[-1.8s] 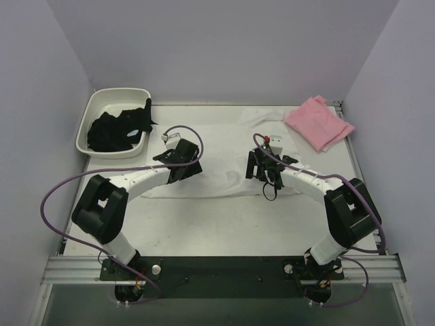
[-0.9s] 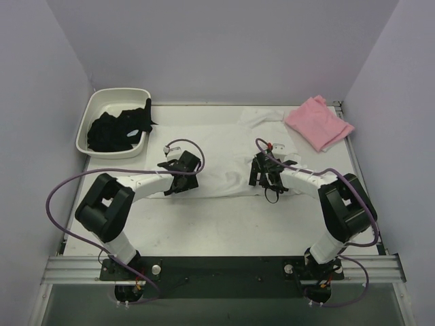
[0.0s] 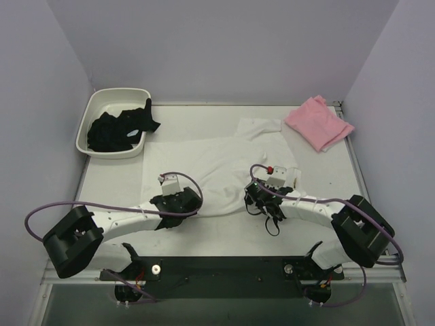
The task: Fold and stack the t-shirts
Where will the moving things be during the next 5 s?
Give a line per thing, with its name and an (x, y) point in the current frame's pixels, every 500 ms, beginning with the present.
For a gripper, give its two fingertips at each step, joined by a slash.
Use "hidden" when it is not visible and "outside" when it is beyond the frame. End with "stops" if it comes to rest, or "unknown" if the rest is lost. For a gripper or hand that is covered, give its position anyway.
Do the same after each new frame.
white t-shirt: (223, 175) (224, 195) (228, 201) stops
robot's left gripper: (170, 214)/(189, 208) (163, 236)/(182, 230) (155, 233)/(176, 226) (150, 179)/(172, 168) (138, 170)/(155, 159) (148, 161)/(161, 153) (148, 160)/(158, 154) (150, 163)/(156, 159) (154, 162)/(154, 162) stops
robot's right gripper: (254, 200)/(278, 207) (258, 224)/(283, 231) (266, 228)/(293, 234) (267, 160)/(293, 169) (266, 141)/(287, 152) (265, 146)/(286, 156) (264, 147)/(284, 156) (263, 147)/(284, 156) (265, 147)/(286, 157) (286, 153)/(303, 167) (289, 149)/(304, 162)

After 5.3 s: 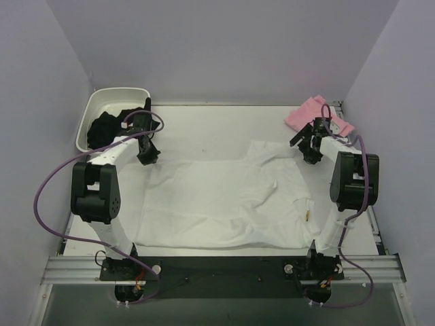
robot's right gripper: (292, 146)/(304, 158) (288, 141)/(299, 152) (286, 140)/(294, 150) (285, 144)/(288, 148) (284, 147)/(285, 148) (283, 130)/(284, 131) (276, 133)/(291, 142) (280, 131)/(295, 135) (288, 140)/(301, 144) (284, 143)/(296, 147) (282, 143)/(293, 147)

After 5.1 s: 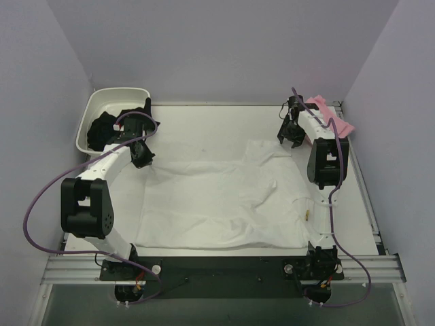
white t-shirt: (228, 201) (228, 201) (228, 201) (228, 200) (229, 201) (229, 209) (228, 215) stops
robot's left gripper: (149, 163)/(149, 163) (149, 163)/(149, 163) (149, 164)/(149, 164) (146, 161)/(146, 161) (141, 163)/(141, 163) (140, 177)/(140, 177) (141, 193)/(141, 193) (141, 193)/(141, 193) (137, 198)/(146, 192) (136, 188)/(149, 179) (149, 184)/(159, 178)
robot's right gripper: (283, 143)/(292, 147) (284, 145)/(290, 147) (285, 146)/(286, 146) (290, 137)/(292, 138) (305, 136)/(307, 137) (314, 164)/(316, 165) (310, 189)/(312, 190) (308, 204)/(310, 205) (303, 215)/(313, 219) (296, 197)/(316, 205) (275, 179)/(293, 186)

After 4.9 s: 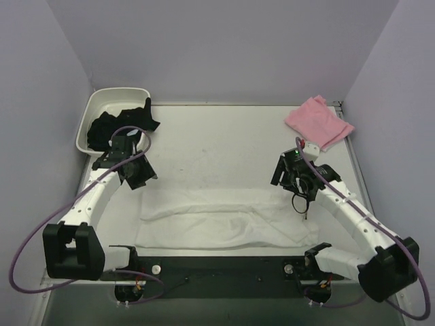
white t-shirt: (228, 218) (228, 218) (228, 218) (228, 214) (228, 198) (229, 187) stops
robot's left gripper: (145, 183)/(156, 176) (155, 186)/(165, 181) (160, 196)/(170, 192) (161, 199)/(170, 195) (164, 181)/(172, 178) (164, 171)/(172, 168) (164, 176)/(172, 173) (164, 177)/(172, 174) (161, 182)/(170, 178) stops
robot's right gripper: (277, 181)/(296, 188) (273, 180)/(291, 187) (273, 194)/(290, 200) (271, 196)/(287, 201) (270, 176)/(286, 182) (271, 163)/(287, 168) (256, 160)/(274, 163) (234, 165)/(251, 166) (226, 173)/(242, 172) (230, 188)/(246, 185) (235, 198)/(252, 195)

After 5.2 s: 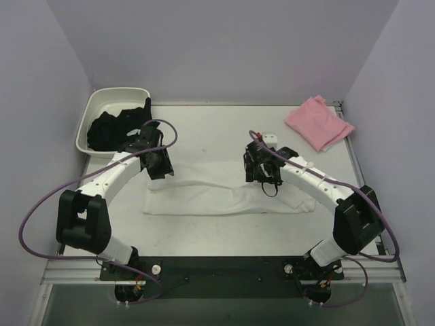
robot's left gripper: (165, 177)/(173, 174) (178, 177)/(186, 175) (171, 191)/(179, 189) (166, 189)/(174, 187) stops
robot's right gripper: (253, 179)/(272, 179) (268, 170)/(287, 173) (267, 173)/(286, 176) (279, 169)/(295, 175) (273, 169)/(288, 175) (274, 171)/(281, 174) (271, 173)/(276, 174) (270, 176)/(279, 178) (268, 175)/(277, 177) (271, 176)/(273, 176) (269, 188)/(270, 188)

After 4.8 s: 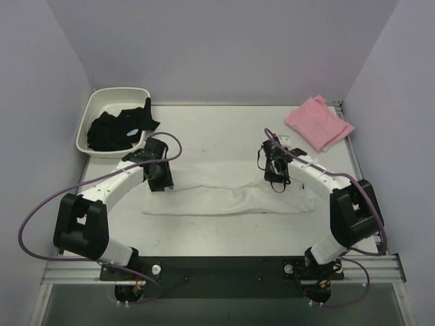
robot's right gripper: (270, 181)/(272, 181) (258, 208)/(282, 207) (259, 176)/(283, 179) (260, 180)/(278, 182) (263, 188)/(275, 189) (266, 188)/(276, 189) (266, 191)/(276, 193) (269, 190)/(280, 192) (273, 194)/(274, 194) (265, 194)/(266, 194) (252, 209)/(255, 208)

